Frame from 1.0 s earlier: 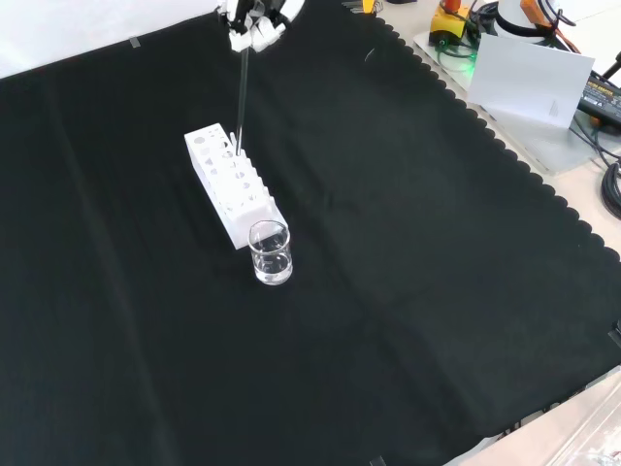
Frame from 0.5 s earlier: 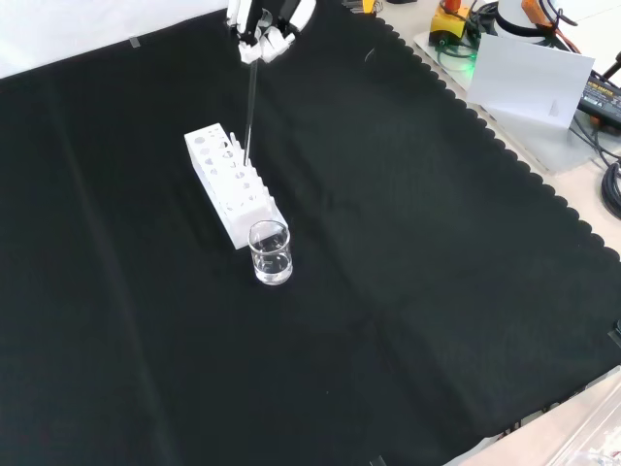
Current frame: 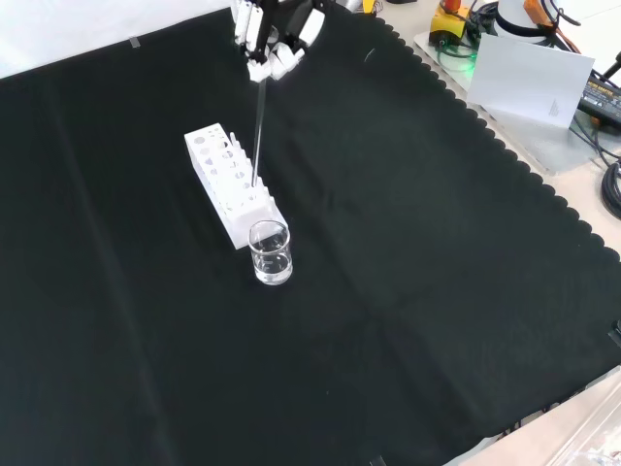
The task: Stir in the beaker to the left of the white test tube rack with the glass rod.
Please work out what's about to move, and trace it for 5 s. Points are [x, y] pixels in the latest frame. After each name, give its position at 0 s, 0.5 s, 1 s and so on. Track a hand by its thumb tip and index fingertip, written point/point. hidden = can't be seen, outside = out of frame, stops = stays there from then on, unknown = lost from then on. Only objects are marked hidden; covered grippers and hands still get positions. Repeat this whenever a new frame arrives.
glass rod: [260, 120] [267, 158] [270, 178] [272, 197] [271, 206] [268, 208] [273, 207] [288, 217] [268, 223] [257, 212] [261, 206]
white five-fingered robot hand: [273, 73]/[259, 76] [280, 110]/[268, 114] [282, 131]/[270, 136] [283, 153]/[272, 159] [281, 163]/[270, 170] [277, 166]/[266, 173] [282, 164]/[272, 172] [301, 176]/[290, 184] [277, 185]/[266, 193] [262, 173]/[251, 180] [266, 166]/[256, 173]

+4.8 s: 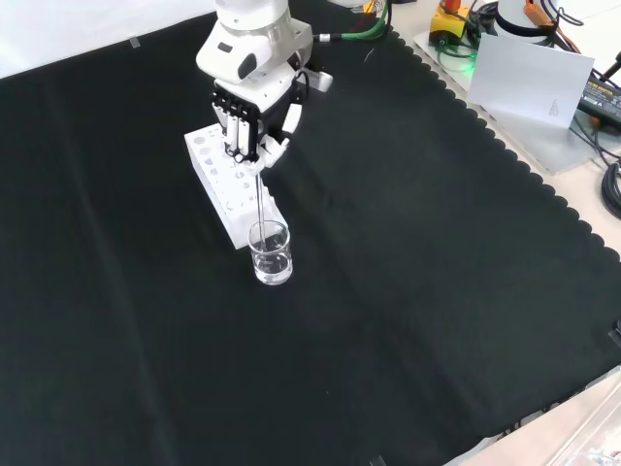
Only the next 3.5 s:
glass rod: [260, 203] [262, 211] [261, 216] [252, 211] [260, 209] [267, 207] stops
white five-fingered robot hand: [265, 162]/[254, 169] [269, 171]/[258, 179] [268, 178]/[257, 185] [255, 173]/[245, 180] [265, 169]/[254, 177] [275, 166]/[264, 173] stops

